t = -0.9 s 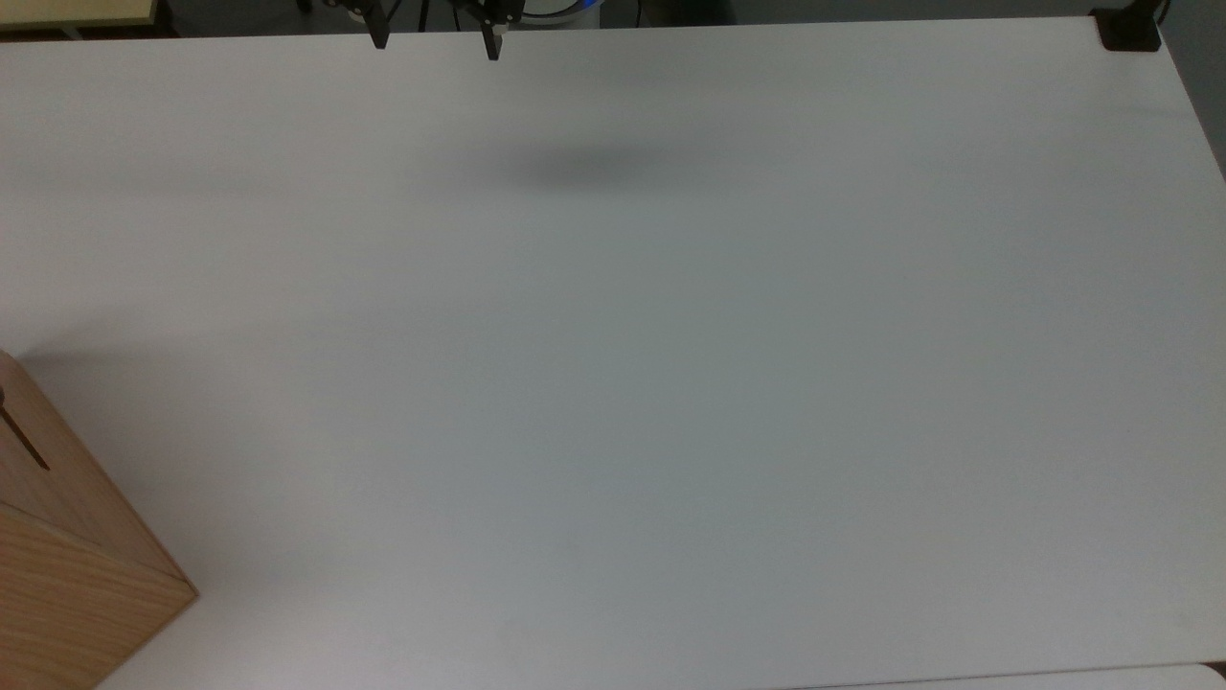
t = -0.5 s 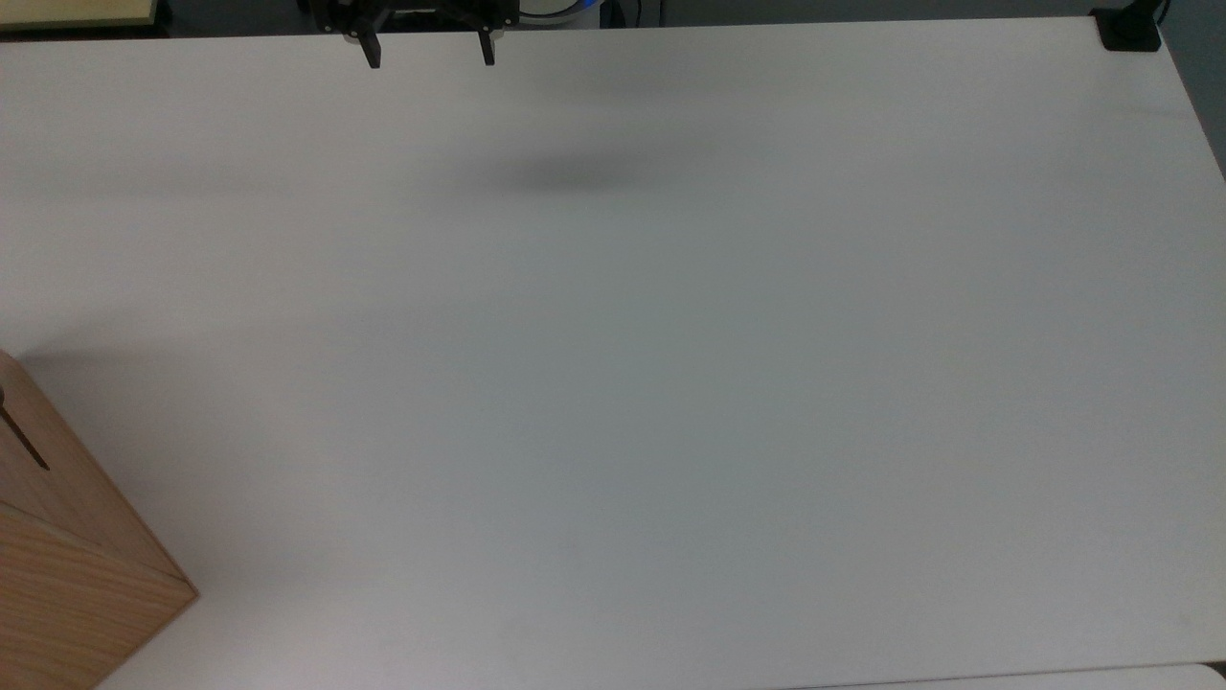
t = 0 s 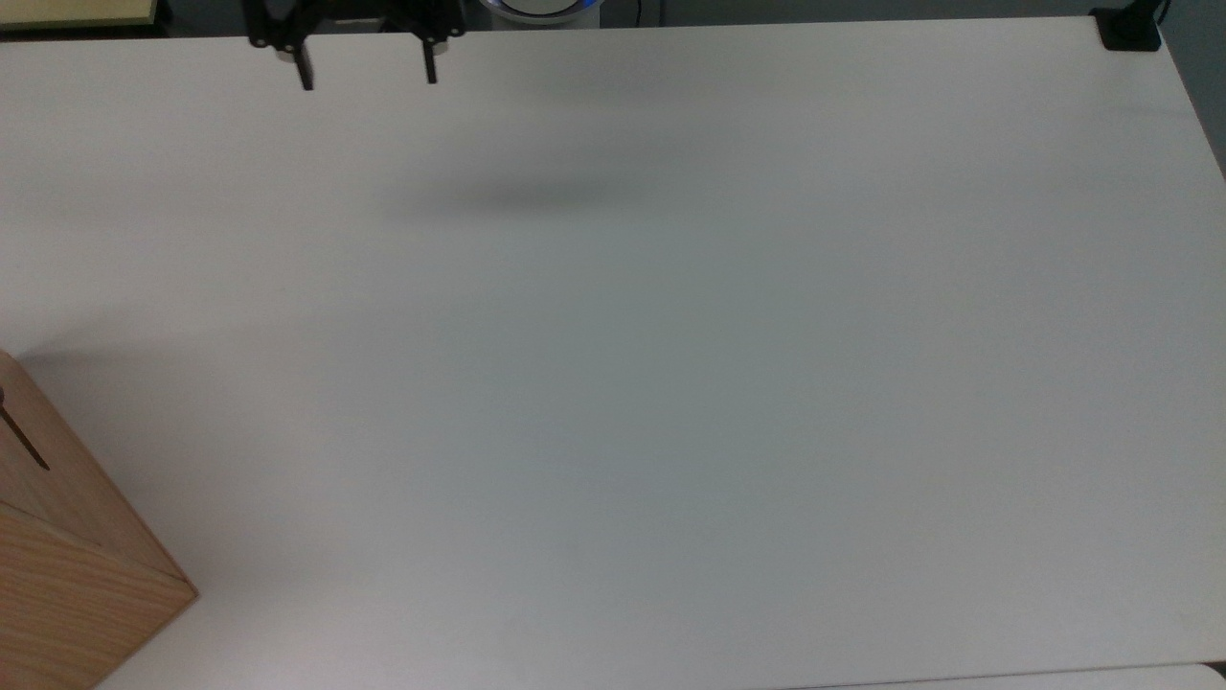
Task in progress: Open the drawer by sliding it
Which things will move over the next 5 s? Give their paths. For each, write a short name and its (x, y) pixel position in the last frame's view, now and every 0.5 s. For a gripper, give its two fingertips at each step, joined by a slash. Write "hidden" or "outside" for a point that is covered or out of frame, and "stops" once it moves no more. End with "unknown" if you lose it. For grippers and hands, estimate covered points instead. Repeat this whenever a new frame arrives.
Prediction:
wooden drawer with black handle: (27, 473) (27, 473) (27, 473) (27, 473) (27, 473) (27, 471) (36, 427) (69, 344) (98, 291) (111, 274) (113, 274)
gripper: (316, 88)/(428, 84) (117, 163)/(249, 163) outside/(109, 304) outside/(19, 341) outside outside outside (80, 208)/(100, 209) (145, 158)/(164, 158) (166, 79)/(173, 79) (228, 39)/(338, 42)

